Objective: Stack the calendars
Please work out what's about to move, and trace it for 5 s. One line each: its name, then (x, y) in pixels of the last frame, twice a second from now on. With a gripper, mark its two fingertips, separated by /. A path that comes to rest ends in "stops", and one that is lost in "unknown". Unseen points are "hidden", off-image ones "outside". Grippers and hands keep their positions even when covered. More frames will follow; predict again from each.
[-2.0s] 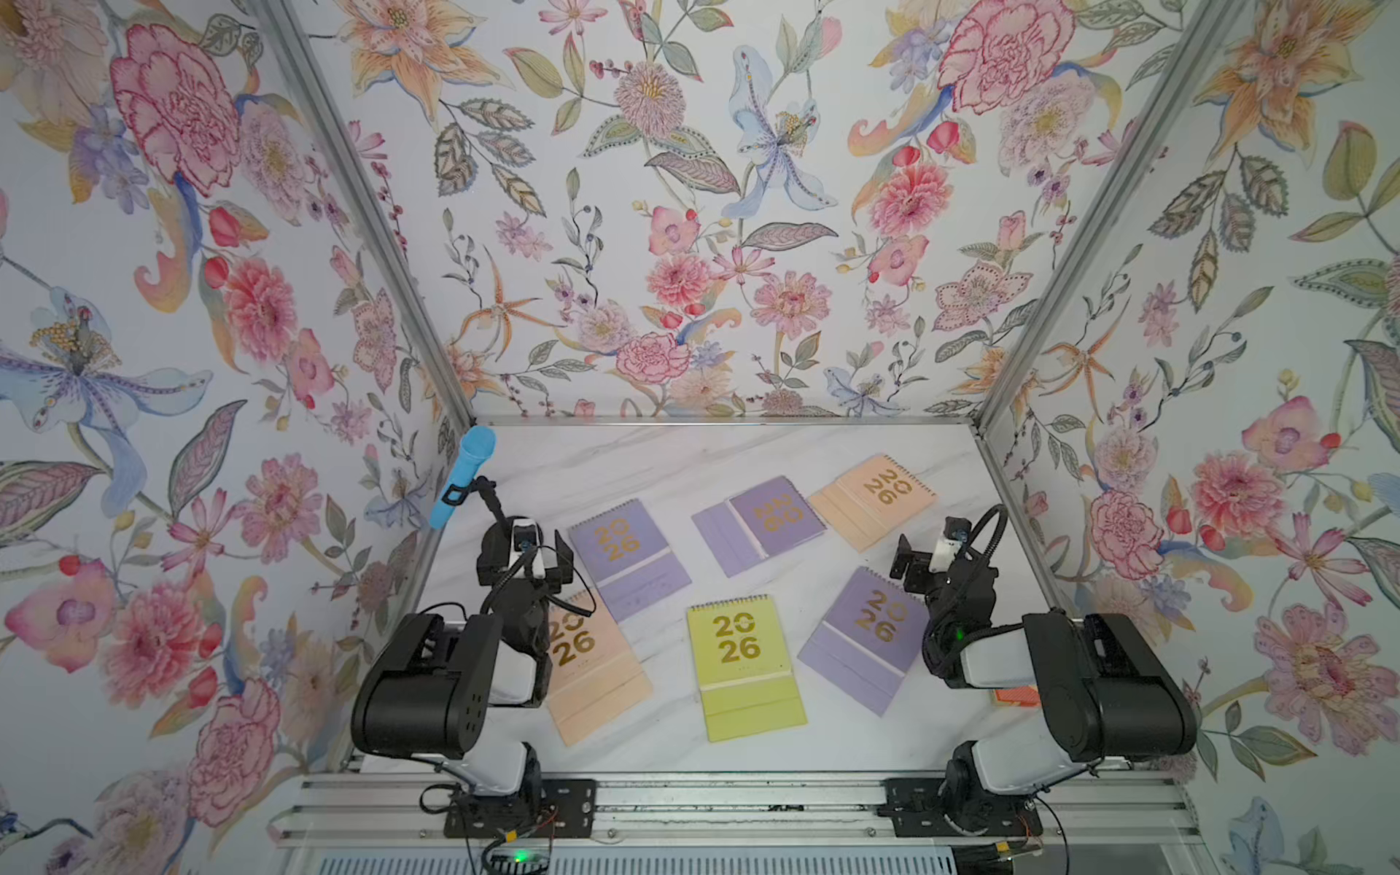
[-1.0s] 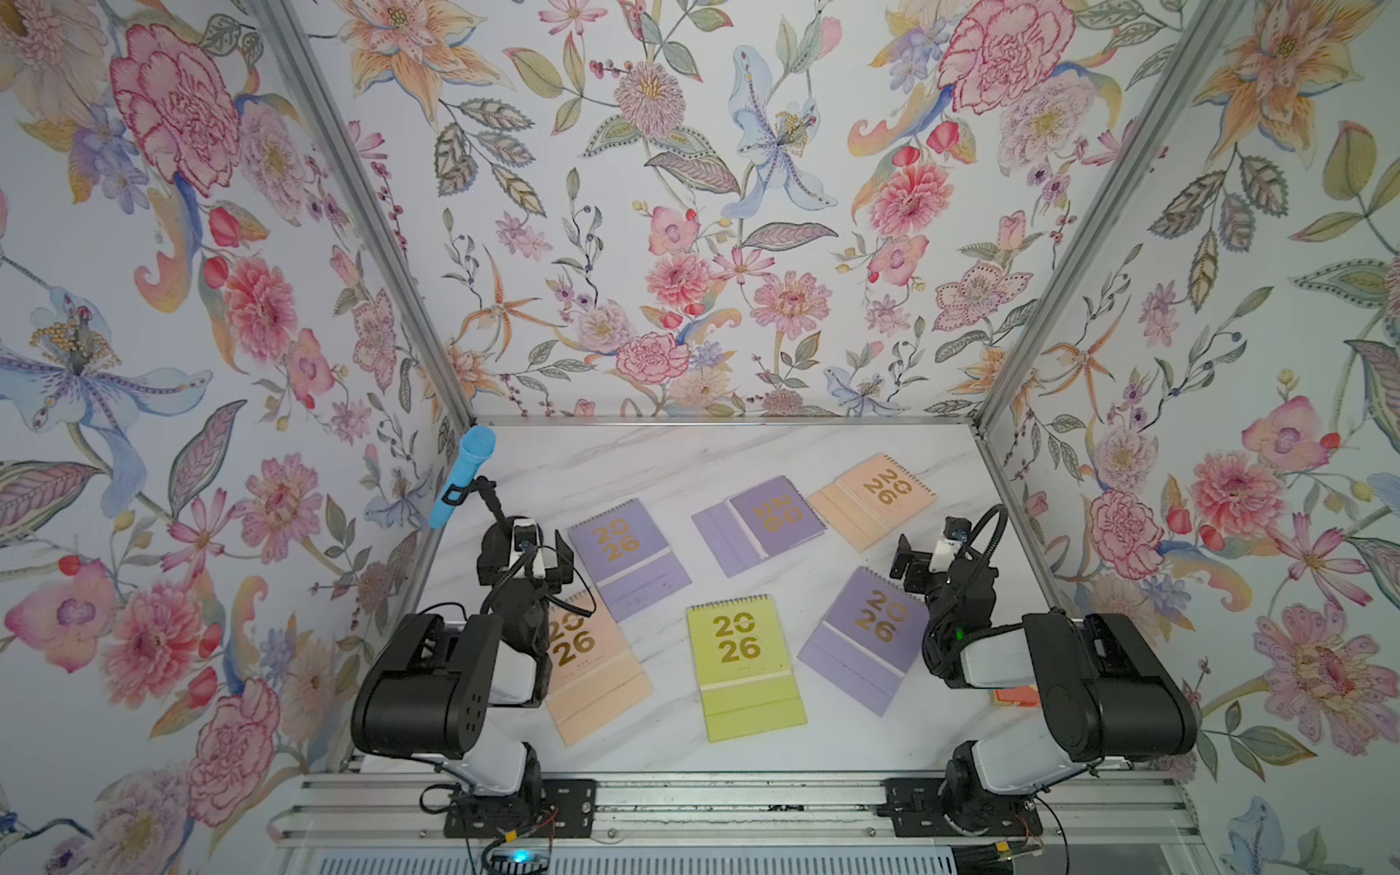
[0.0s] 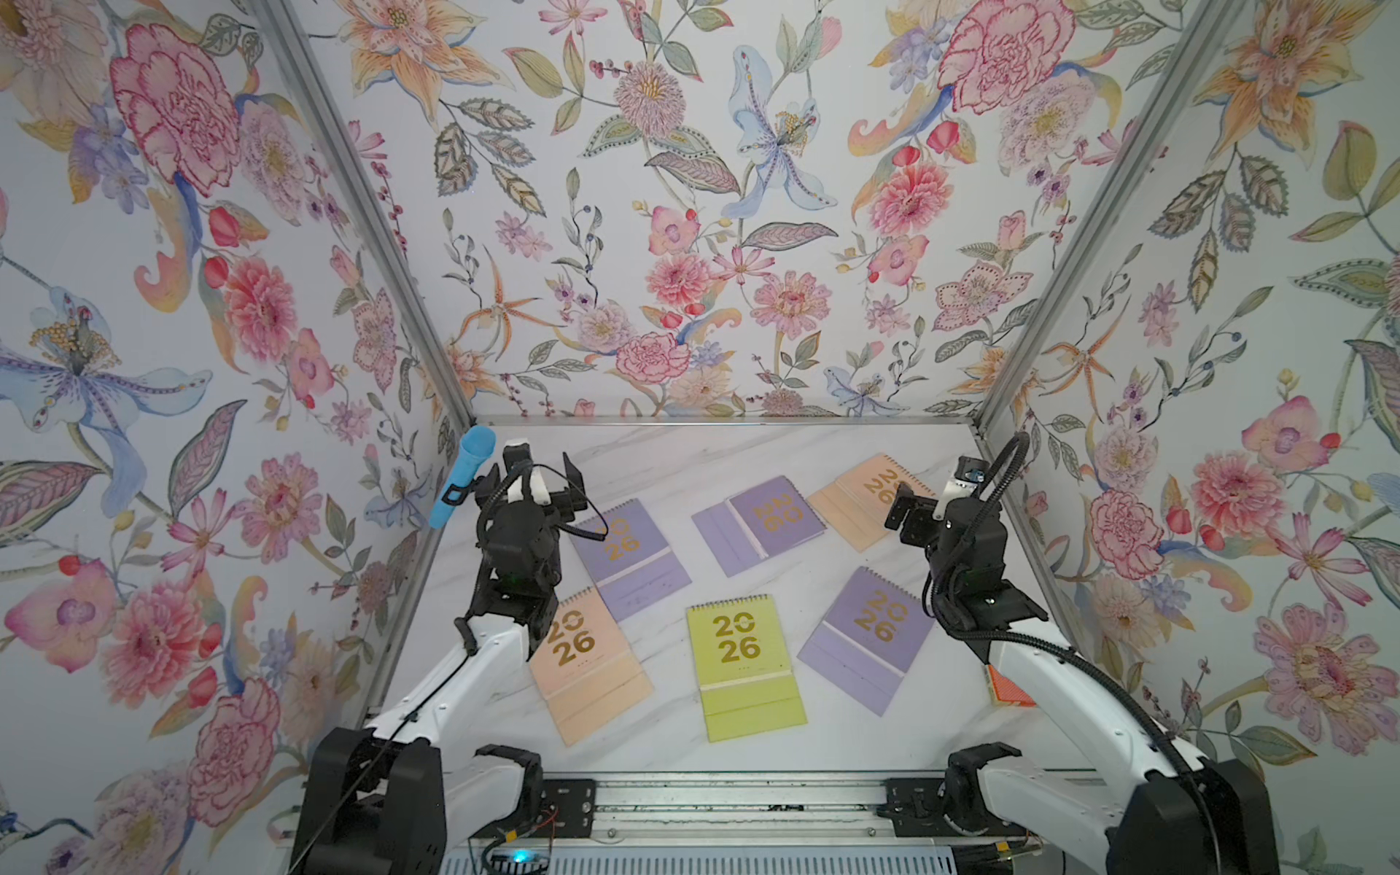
robot's left gripper: (502, 467)/(564, 458) (633, 555)/(653, 552) (666, 597)/(666, 597) (679, 609)/(679, 609) (684, 608)/(684, 608) (719, 558)/(719, 558) (808, 567)/(808, 567) (825, 583)/(825, 583) stops
robot's right gripper: (901, 487)/(962, 501) (782, 636)/(833, 644) (746, 641)/(793, 653) (731, 642)/(776, 655) (735, 645)/(779, 660) (853, 594)/(889, 631) (899, 619)/(932, 663) (892, 624)/(925, 666) (883, 608)/(910, 649) (894, 581)/(906, 608) (891, 606)/(894, 609)

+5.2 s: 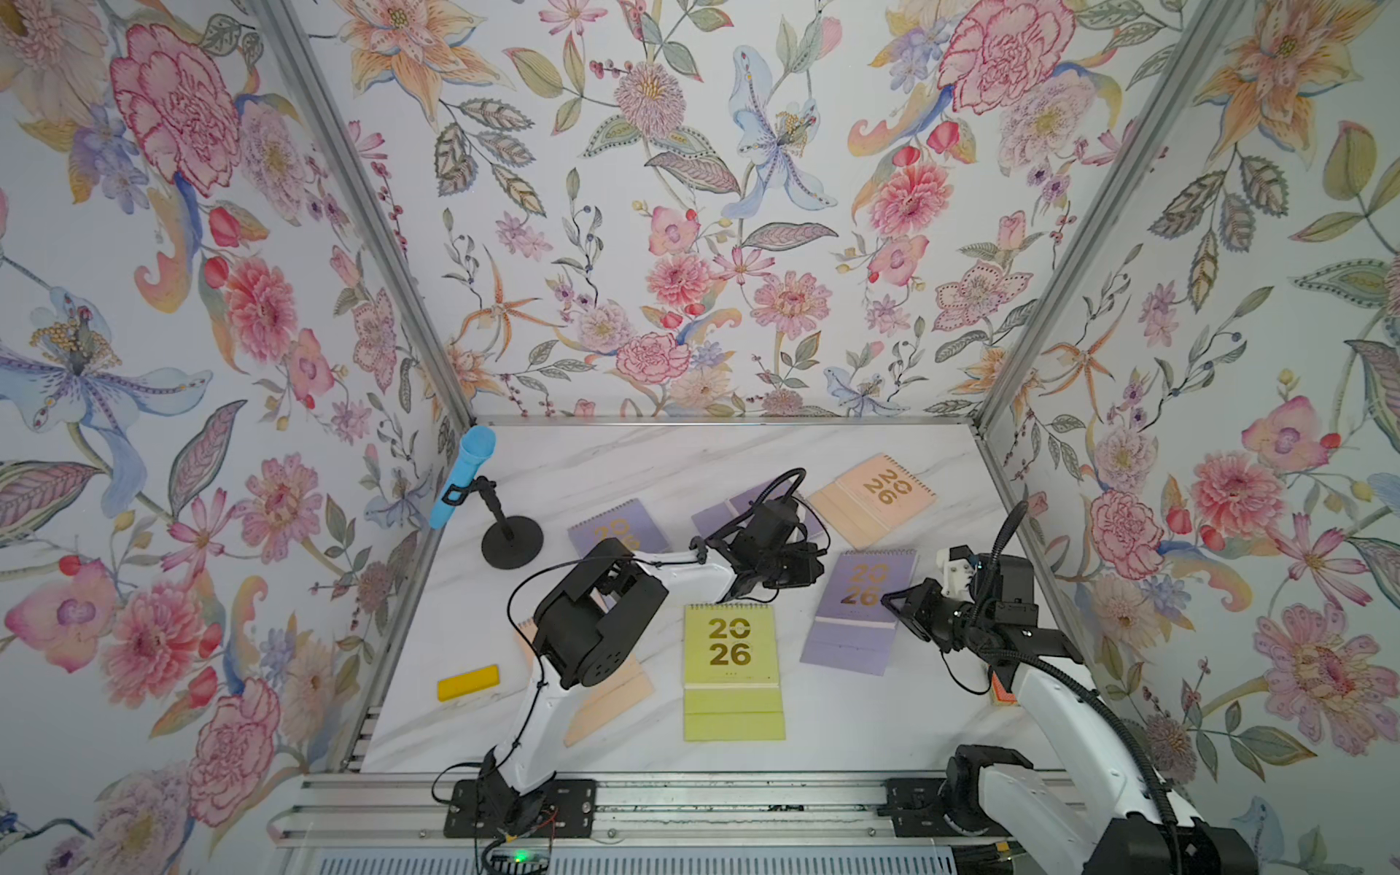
purple 2026 calendar: (857, 608) (821, 616) (774, 637) (747, 664) (731, 659) stops
robot's left gripper: (821, 567)/(821, 567) (743, 552)/(743, 552) (694, 597)/(694, 597) (674, 632)/(674, 632) (674, 633)/(674, 633) (675, 637)/(675, 637) (676, 638)/(676, 638) (675, 638)/(675, 638) (674, 648)/(674, 648) (680, 666)/(680, 666) (681, 671)/(681, 671)
robot's right gripper: (883, 599)/(886, 602) (838, 595)/(842, 597) (793, 622)/(797, 624) (767, 645)/(769, 647) (752, 642)/(755, 643) (748, 643)/(751, 645) (757, 647)/(766, 654) (761, 652)/(778, 663) (762, 650)/(791, 665) (750, 653)/(780, 668) (747, 652)/(776, 667)

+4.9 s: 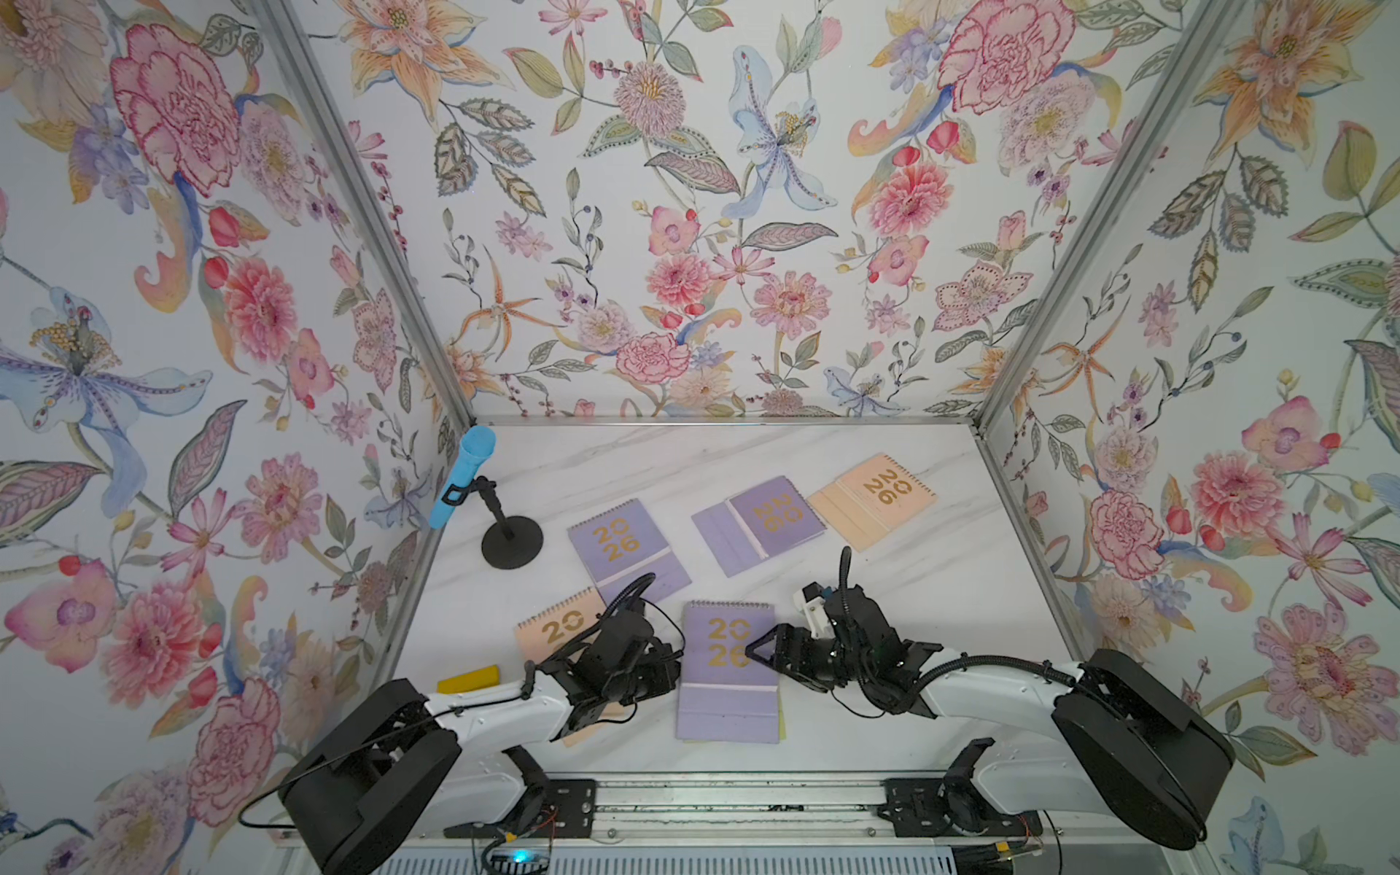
robot's left gripper: (681, 670)/(681, 670) (682, 673)/(682, 673) (679, 680)/(679, 680) (680, 684)/(680, 684) (668, 592)/(668, 592) (695, 493)/(695, 493) (713, 476)/(713, 476) (730, 483)/(730, 483) (726, 484)/(726, 484) stops
robot's right gripper: (747, 652)/(776, 667) (751, 658)/(783, 675) (759, 672)/(791, 688) (751, 673)/(782, 690) (827, 616)/(852, 649) (823, 568)/(846, 602) (789, 535)/(812, 568) (777, 521)/(797, 553) (763, 509)/(779, 536) (762, 505)/(772, 525) (764, 497)/(770, 511)

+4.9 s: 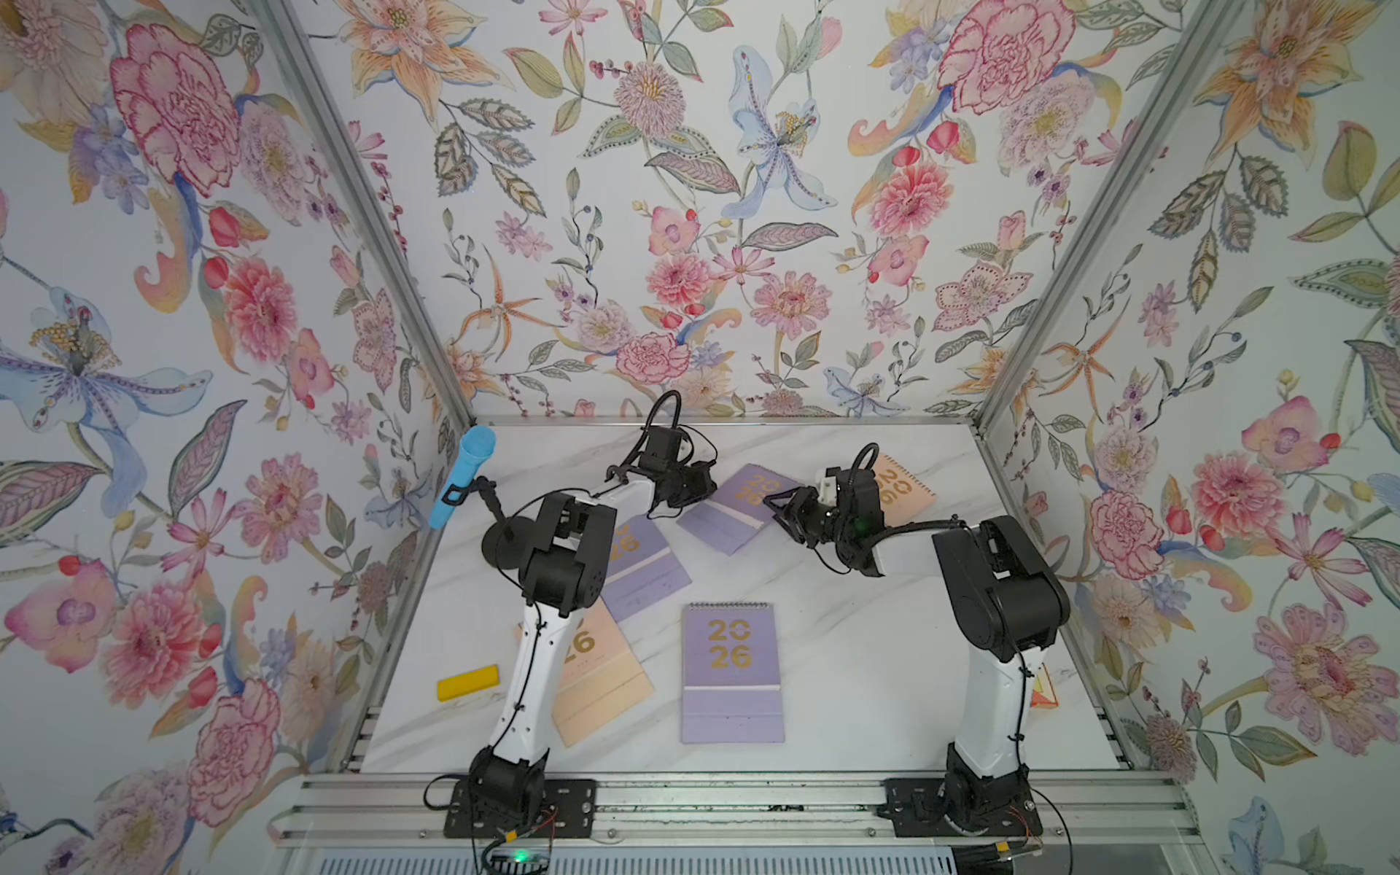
purple 2026 calendar: (739, 510) (739, 507) (746, 514) (761, 562) (742, 632) (733, 655) (730, 658) stops
robot's left gripper: (717, 486)/(717, 486) (713, 491)/(713, 491) (711, 481)/(711, 481) (686, 530)/(686, 530) (683, 599)/(683, 599) (675, 624)/(675, 624) (677, 630)/(677, 630) (675, 638)/(675, 638) stops
robot's right gripper: (764, 499)/(771, 512) (768, 502)/(769, 505) (777, 506)/(778, 509) (797, 548)/(798, 550) (777, 613)/(778, 614) (766, 638)/(768, 640) (760, 639)/(761, 640) (761, 643)/(762, 644) (763, 643)/(767, 646) stops

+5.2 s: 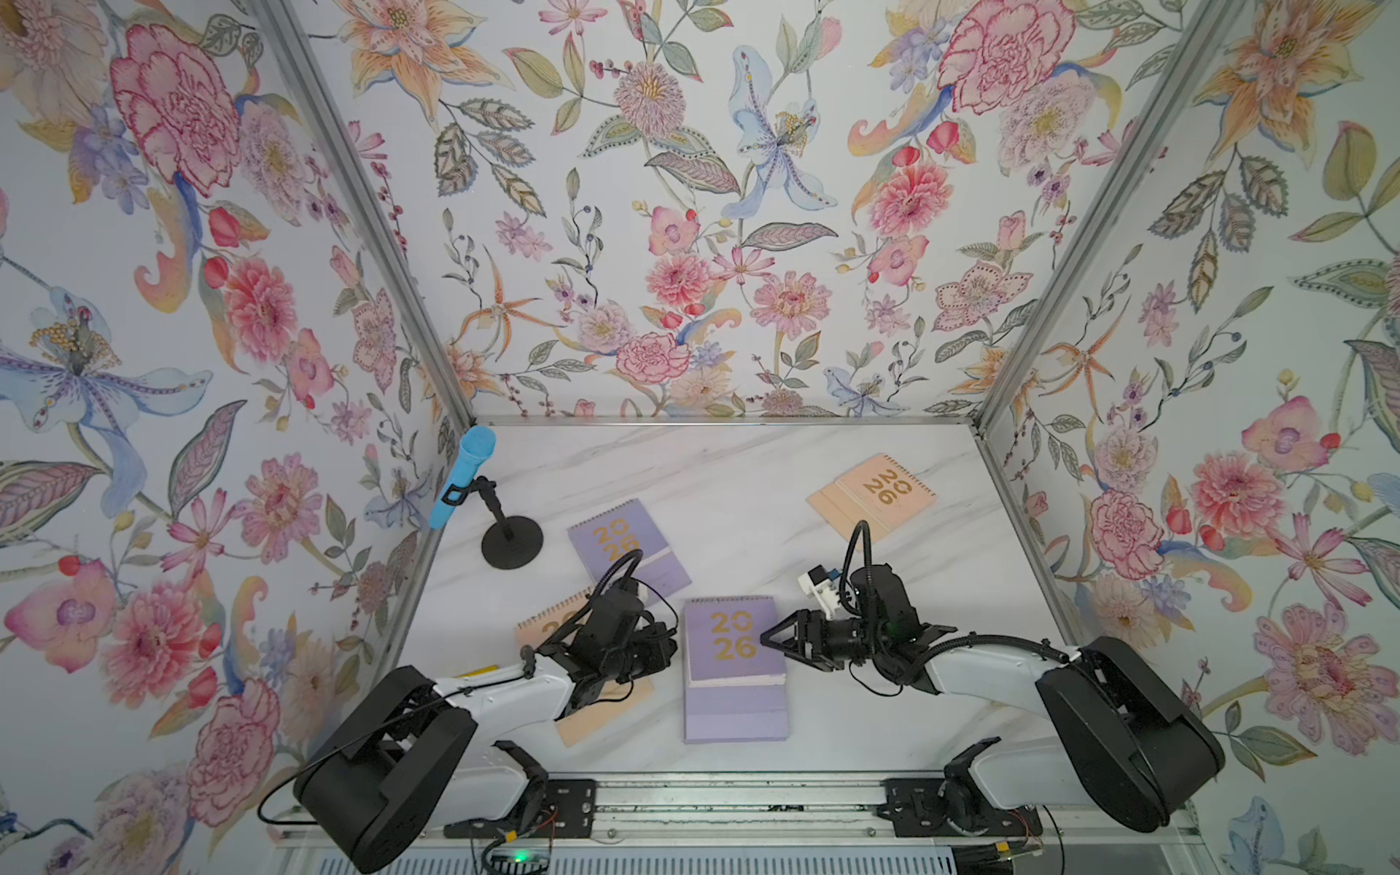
peach 2026 calendar: (871, 501) (871, 501) (871, 501) (871, 501) (871, 501) (871, 501) (871, 501) (868, 504) (855, 518) (833, 560) (829, 573)
robot's left gripper: (676, 646)/(676, 646) (673, 647)/(673, 647) (676, 640)/(676, 640) (679, 641)/(679, 641) (682, 608)/(682, 608) (711, 551)/(711, 551) (729, 551)/(729, 551) (734, 548)/(734, 548) (733, 547)/(733, 547) (733, 546)/(733, 546) (757, 522)/(757, 522)
robot's right gripper: (762, 639)/(778, 649) (790, 640)/(819, 650) (786, 651)/(821, 656) (781, 654)/(817, 657) (850, 593)/(881, 612) (904, 503)/(932, 527) (895, 456)/(920, 477) (888, 442)/(912, 462) (843, 450)/(866, 468) (801, 497)/(828, 511) (854, 488)/(884, 507)

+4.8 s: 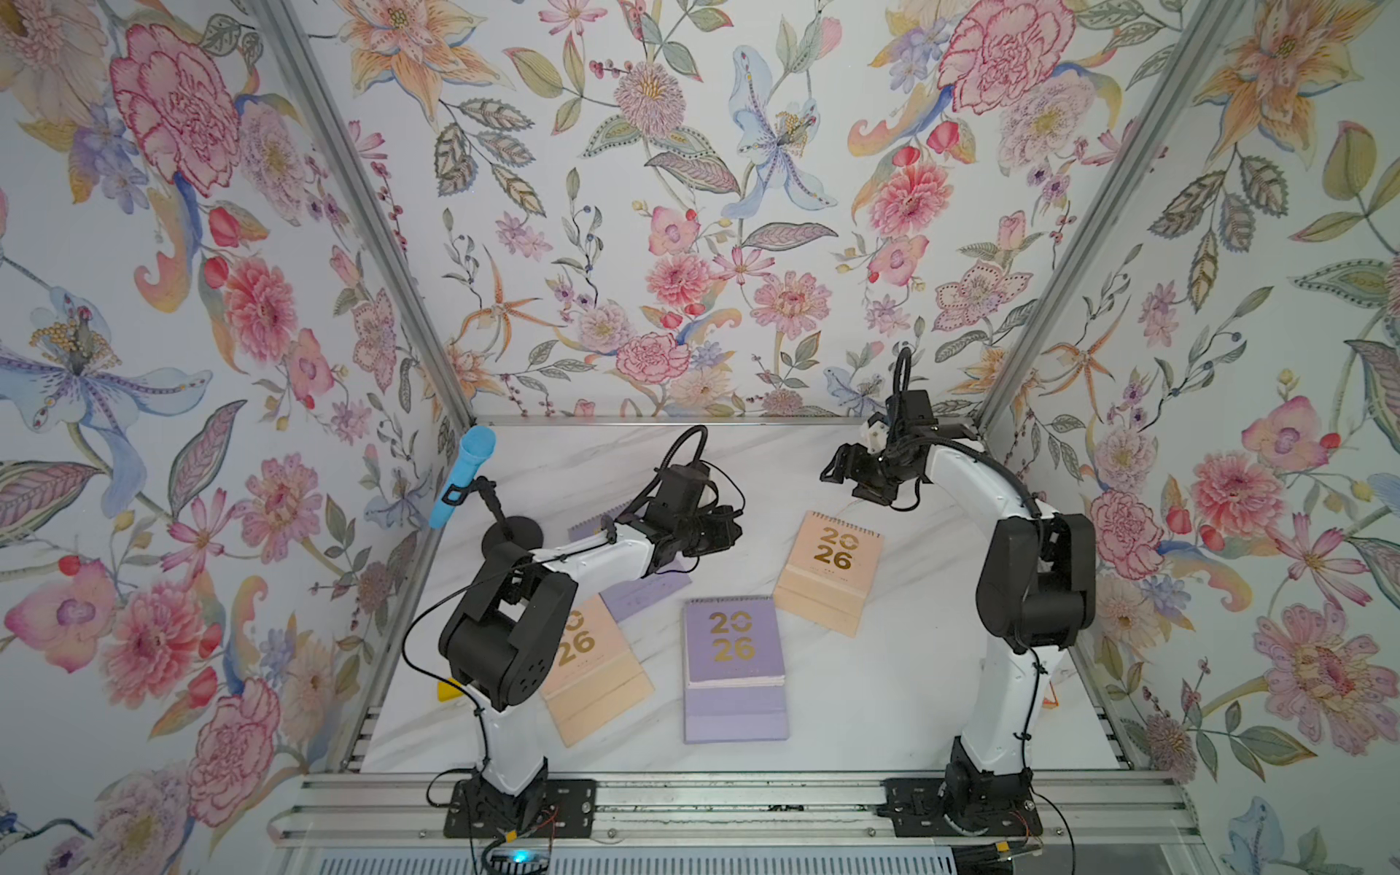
peach 2026 calendar: (829, 573) (829, 573) (829, 573) (829, 573) (830, 571) (832, 562) (836, 557) (831, 553) (808, 568) (781, 610) (754, 645)
robot's left gripper: (741, 531)/(741, 531) (777, 528)/(777, 528) (784, 534)/(784, 534) (791, 544)/(791, 544) (794, 543)/(794, 543) (797, 545)/(797, 545) (798, 547)/(798, 547) (784, 528)/(784, 528) (719, 546)/(719, 546) (681, 604)/(681, 604) (672, 630)/(672, 630)
robot's right gripper: (822, 477)/(852, 493) (866, 542)/(896, 566) (860, 554)/(888, 578) (851, 563)/(878, 587) (851, 554)/(867, 579) (857, 545)/(863, 556) (867, 551)/(869, 554) (861, 536)/(864, 538) (829, 551)/(832, 553) (806, 595)/(809, 597) (777, 629)/(779, 631)

